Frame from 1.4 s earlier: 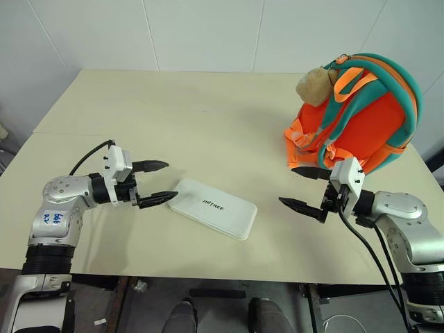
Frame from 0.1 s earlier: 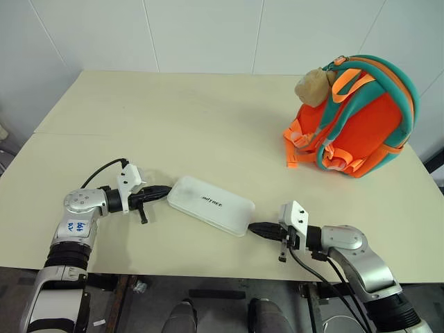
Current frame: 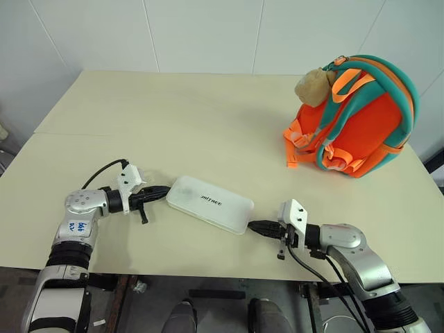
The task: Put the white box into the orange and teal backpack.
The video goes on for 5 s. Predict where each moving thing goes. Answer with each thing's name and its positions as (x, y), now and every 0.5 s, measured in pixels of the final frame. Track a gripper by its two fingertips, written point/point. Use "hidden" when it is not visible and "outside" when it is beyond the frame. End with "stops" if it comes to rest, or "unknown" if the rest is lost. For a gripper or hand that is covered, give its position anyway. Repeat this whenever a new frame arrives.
white plastic box: (210, 205) (216, 203) (222, 201) (223, 201) (222, 201) (220, 201) (219, 199) (219, 197) (215, 194) (203, 189) (183, 174)
orange and teal backpack: (356, 117) (357, 118) (359, 118) (359, 118) (357, 117) (355, 117) (355, 117) (356, 117) (353, 116) (351, 113) (334, 111)
tan plush zipper charm: (314, 87) (316, 88) (317, 88) (317, 88) (315, 87) (313, 87) (313, 87) (314, 87) (311, 86) (313, 76) (292, 79)
left gripper: (170, 187)/(171, 189) (170, 188)/(173, 195) (169, 188)/(176, 201) (165, 189)/(175, 202) (176, 194)/(185, 194) (186, 199)/(194, 189) (190, 196)/(198, 188) (195, 193)/(201, 188) (194, 191)/(199, 187) (183, 188)/(188, 184) (165, 176)/(169, 171)
right gripper: (248, 223)/(247, 225) (259, 212)/(256, 221) (271, 200)/(265, 216) (278, 191)/(271, 216) (269, 194)/(264, 220) (261, 196)/(256, 223) (277, 186)/(268, 212) (293, 177)/(280, 202) (336, 138)/(317, 156) (320, 106)/(297, 119) (284, 106)/(274, 104)

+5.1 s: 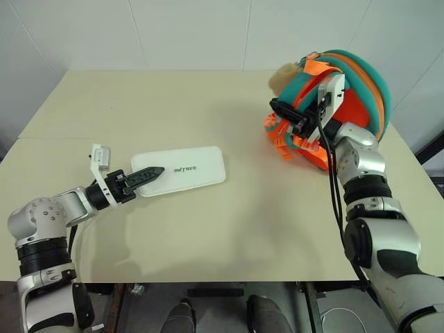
white plastic box: (178, 171) (178, 162) (177, 153) (194, 150) (248, 129) hidden hidden hidden hidden hidden hidden
orange and teal backpack: (330, 111) (310, 128) (289, 144) (277, 154) (275, 151) (271, 154) (272, 154) (271, 153) (270, 151) (264, 153) (266, 154)
tan plush zipper charm: (287, 80) (266, 110) (245, 140) (225, 154) (224, 147) (217, 155) (223, 157) (230, 155) (231, 148) (174, 130) (189, 163)
left gripper: (162, 173)/(165, 169) (160, 168)/(164, 163) (158, 162)/(162, 157) (173, 157)/(176, 157) (232, 125)/(234, 128) (238, 130)/(240, 141) (195, 135)/(194, 167) (227, 142)/(225, 178) (225, 144)/(228, 159) (170, 124)/(171, 137) (183, 160)/(186, 169)
right gripper: (277, 108)/(271, 101) (271, 140)/(266, 135) (265, 173)/(260, 170) (261, 192)/(257, 190) (255, 189)/(251, 187) (253, 194)/(248, 191) (253, 193)/(249, 191) (253, 190)/(248, 188) (250, 189)/(246, 187) (250, 190)/(246, 188) (249, 192)/(245, 190)

